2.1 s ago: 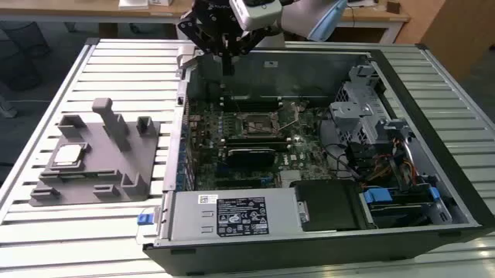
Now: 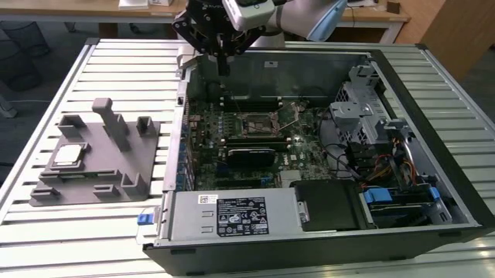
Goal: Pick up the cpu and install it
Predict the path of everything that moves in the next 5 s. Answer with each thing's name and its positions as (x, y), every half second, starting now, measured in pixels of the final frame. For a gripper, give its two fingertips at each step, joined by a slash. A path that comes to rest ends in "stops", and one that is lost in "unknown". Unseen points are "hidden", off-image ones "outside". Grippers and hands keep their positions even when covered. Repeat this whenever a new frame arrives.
gripper: (223, 88)/(223, 88) (222, 88)/(221, 88) (220, 88)/(219, 88) (218, 88)/(217, 88) (215, 88)/(215, 88) (213, 88)/(213, 88) (211, 88)/(210, 88) (209, 88)/(208, 88) (206, 88)/(206, 88) stops

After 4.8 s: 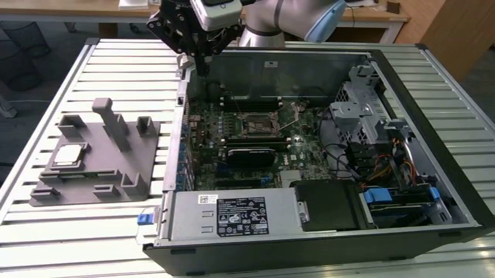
gripper: (203, 88)/(203, 88) (202, 89)/(201, 89) (199, 89)/(199, 89) (197, 89)/(197, 89) (196, 89)/(195, 89) (194, 89)/(194, 89) (192, 89)/(192, 89) (190, 89)/(190, 89) (188, 89)/(188, 89) stops

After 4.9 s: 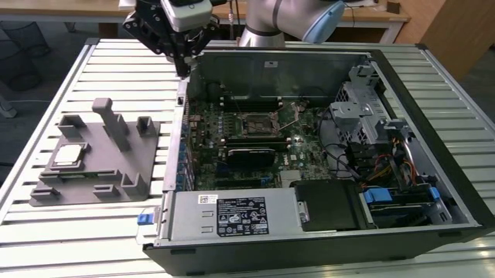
gripper: (185, 90)/(185, 90) (183, 90)/(183, 90) (182, 90)/(181, 90) (180, 90)/(179, 90) (178, 90)/(178, 90) (176, 90)/(176, 90) (174, 90)/(174, 90) (172, 90)/(172, 90) (169, 91)/(169, 91) (161, 91)/(161, 91) (148, 92)/(147, 92)

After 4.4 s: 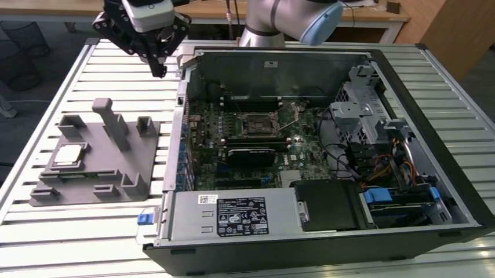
gripper: (163, 91)/(163, 91) (151, 91)/(150, 91) (136, 92)/(136, 92) (122, 93)/(122, 93) (109, 93)/(108, 93) (95, 94)/(94, 94) (81, 95)/(80, 95) (66, 95)/(66, 95) (52, 96)/(52, 96) (39, 97)/(39, 97) (26, 98)/(25, 98)

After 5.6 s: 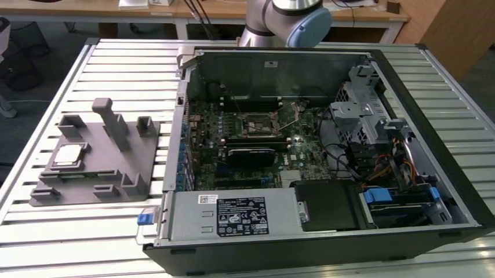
gripper: (13, 99)/(13, 99) (11, 99)/(11, 99) (11, 99)/(11, 99) (18, 103)/(18, 103) (23, 107)/(22, 107) (31, 112)/(19, 112) (41, 115)/(15, 115) (49, 117)/(12, 117) (54, 119)/(11, 120) (56, 123)/(14, 124) (58, 127)/(16, 129)

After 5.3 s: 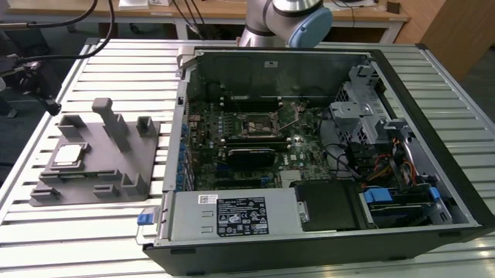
gripper: (59, 129)/(17, 131) (62, 133)/(21, 135) (65, 138)/(25, 140) (68, 141)/(29, 143) (71, 144)/(32, 146) (74, 147)/(35, 150) (76, 149)/(37, 152) (76, 151)/(38, 154) (76, 151)/(38, 154) (77, 152)/(39, 155) (79, 154)/(41, 157)

